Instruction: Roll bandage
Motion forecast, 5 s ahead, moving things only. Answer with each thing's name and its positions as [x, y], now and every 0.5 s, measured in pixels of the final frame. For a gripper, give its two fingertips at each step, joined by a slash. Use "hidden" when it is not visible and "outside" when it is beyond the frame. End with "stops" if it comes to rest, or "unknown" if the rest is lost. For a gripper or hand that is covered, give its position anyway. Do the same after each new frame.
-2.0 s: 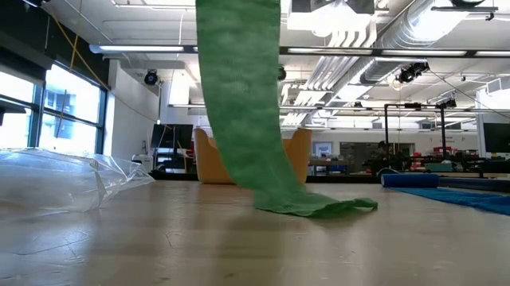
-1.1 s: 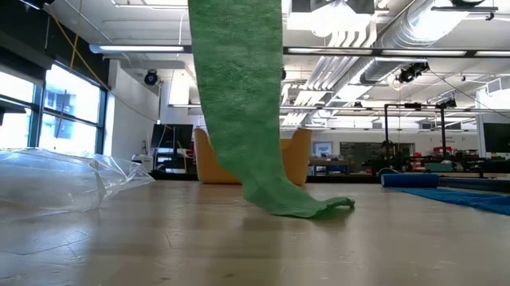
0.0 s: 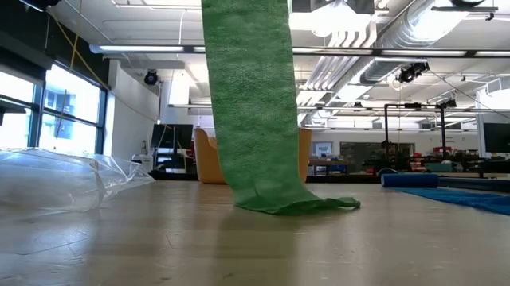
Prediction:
green bandage: [255, 105] [258, 105] [229, 105] [232, 105] [248, 102] [253, 90] [246, 51] [266, 24] [255, 16] [244, 7] [252, 15]
robot's left gripper: outside outside outside outside outside outside outside outside outside outside [228, 11]/[228, 11]

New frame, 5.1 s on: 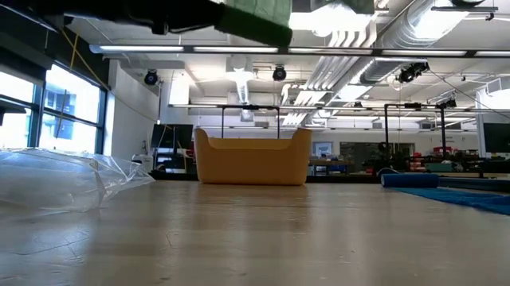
green bandage: [257, 18] [253, 60] [227, 81] [217, 94] [210, 87] [209, 88] [211, 76] [211, 97] [220, 90] [214, 99] [244, 79]
robot's left gripper: [233, 22]/[233, 22] [222, 72]/[222, 72] [173, 63]/[173, 63] [172, 79]/[172, 79] [170, 90]/[170, 90] [176, 75]/[176, 75] [166, 104]/[166, 104] [170, 144]/[170, 144] [179, 116]/[179, 116] [177, 109]/[177, 109] [171, 121]/[171, 121]
robot's right gripper: outside outside [204, 33]/[209, 55] outside/[231, 29] outside [219, 30]/[223, 51] outside outside outside [241, 19]/[244, 41] outside

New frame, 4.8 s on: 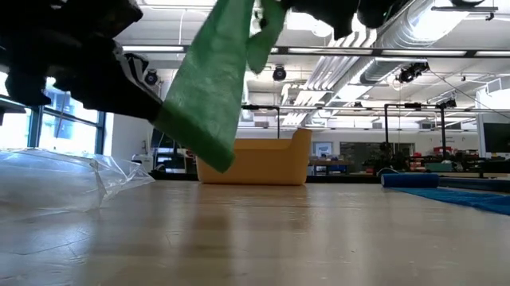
green bandage: [209, 90] [296, 64] [249, 135] [257, 97] [249, 83] [224, 70] [198, 58] [211, 56] [196, 58] [209, 19] [227, 27]
robot's left gripper: [173, 119]/[173, 119] [170, 88]/[170, 88] [177, 47]/[177, 47] outside outside outside outside outside outside outside [194, 45]/[194, 45]
robot's right gripper: outside outside/[291, 22] [278, 142]/[267, 149] [263, 100]/[252, 107] [265, 53]/[249, 63] [245, 73]/[229, 84] [262, 100]/[243, 112] [227, 83]/[214, 89] [214, 75]/[196, 88] [279, 22]/[278, 23] outside

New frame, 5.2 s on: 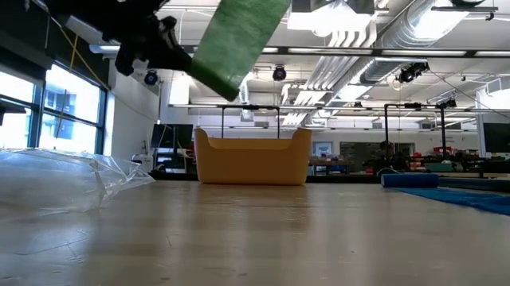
green bandage: [236, 43] [258, 60] [261, 38] [247, 41] [183, 82] [214, 88] [248, 83] [244, 76] [241, 70] [244, 60] [267, 26]
robot's left gripper: [200, 69]/[200, 69] [216, 84]/[216, 84] outside outside outside outside outside outside outside outside outside
robot's right gripper: outside outside [265, 48]/[265, 48] [247, 73]/[248, 81] [261, 41]/[255, 58] [302, 46]/[282, 62] [304, 90]/[287, 103] [278, 116]/[276, 120] [277, 113]/[273, 118] [252, 120]/[245, 126] outside

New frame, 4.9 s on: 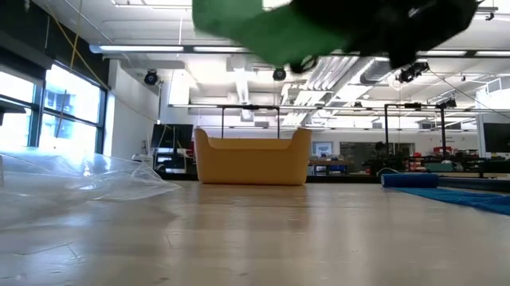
green bandage: [267, 26] hidden [283, 34] [265, 29] [244, 41] [253, 46] [248, 24] [233, 14] [216, 3] [236, 15] [241, 34]
robot's left gripper: outside outside outside outside [218, 55]/[218, 55] [219, 76]/[219, 76] [225, 34]/[225, 34] [212, 26]/[212, 26] outside [219, 32]/[219, 32] [210, 48]/[210, 48]
robot's right gripper: [295, 3]/[294, 3] outside [292, 90]/[292, 90] outside outside outside outside outside outside outside outside

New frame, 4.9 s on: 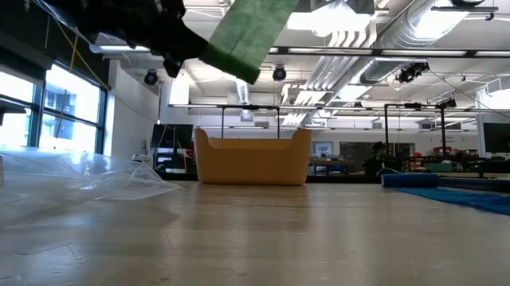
green bandage: [247, 35] [261, 26] [341, 11] [324, 33] [302, 37] [264, 23] [245, 43] [248, 43] [263, 13] [247, 4] [255, 48]
robot's left gripper: [215, 52]/[215, 52] [186, 19]/[186, 19] outside outside outside [225, 2]/[225, 2] [219, 66]/[219, 66] [221, 66]/[221, 66] [232, 12]/[232, 12] [224, 1]/[224, 1] [220, 75]/[220, 75]
robot's right gripper: outside outside outside [326, 43]/[326, 43] [307, 84]/[307, 84] outside outside outside outside outside outside

